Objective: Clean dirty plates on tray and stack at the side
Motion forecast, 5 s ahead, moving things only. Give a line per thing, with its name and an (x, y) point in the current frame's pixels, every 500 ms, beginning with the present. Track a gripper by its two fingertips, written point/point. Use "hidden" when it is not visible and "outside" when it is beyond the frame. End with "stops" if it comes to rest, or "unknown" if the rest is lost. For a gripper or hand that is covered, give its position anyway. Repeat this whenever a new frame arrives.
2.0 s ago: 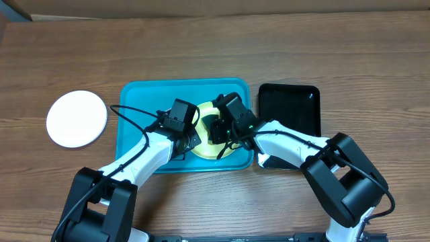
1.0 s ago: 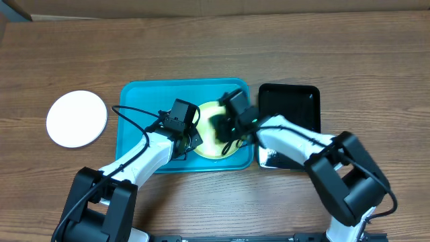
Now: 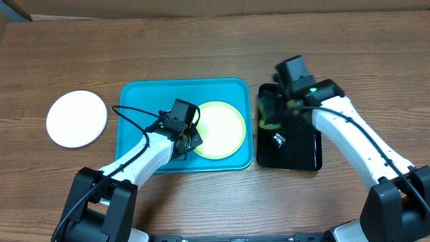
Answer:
yellow plate: (216, 130) (216, 130) (216, 130) (210, 139) (194, 126) (182, 113) (183, 93) (188, 93) (191, 91) (192, 98) (91, 101)
green and yellow sponge: (268, 113) (280, 128) (283, 132) stops
robot's left gripper: (189, 143)/(190, 143) (189, 143)/(190, 143) (190, 143)/(190, 143) (181, 147)/(181, 147) (166, 129)/(166, 129) (151, 114)/(151, 114) (158, 103)/(158, 103) (168, 98)/(168, 98) (174, 96)/(174, 96) (155, 102)/(155, 102) (62, 125)/(63, 125)
robot's right gripper: (270, 114)/(270, 114) (284, 129)/(284, 129) (282, 132)/(299, 135) (276, 130)/(306, 137) stops

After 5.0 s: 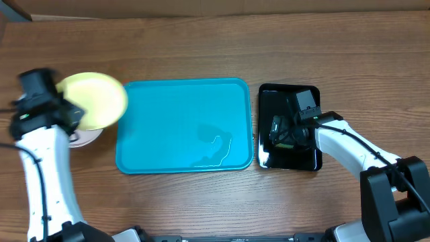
yellow plate: (91, 101) (86, 107) (81, 113) (77, 118) stops
robot's left gripper: (62, 125)/(63, 125) (47, 135)/(47, 135) (43, 146)/(57, 124) (67, 131)/(85, 104) (75, 125)/(92, 100) stops
robot's right gripper: (276, 130)/(306, 136) (276, 130)/(306, 136) (276, 130)/(306, 136) (276, 130)/(306, 136) (276, 130)/(306, 136) (276, 122)/(306, 128) (322, 103)/(357, 107) (361, 115)/(394, 119) (346, 129)/(379, 124) (326, 130)/(357, 132) (320, 134)/(350, 136)

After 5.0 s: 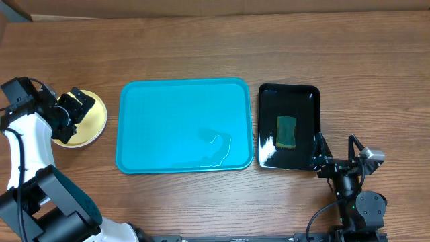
robot's left gripper: (76, 125)/(93, 100) (76, 125)/(93, 100) (82, 121)/(102, 97) (120, 81)/(157, 73) (113, 120)/(154, 118) (114, 150)/(150, 148) (105, 130)/(143, 135) (115, 140)/(148, 135) (110, 146)/(143, 138) stops

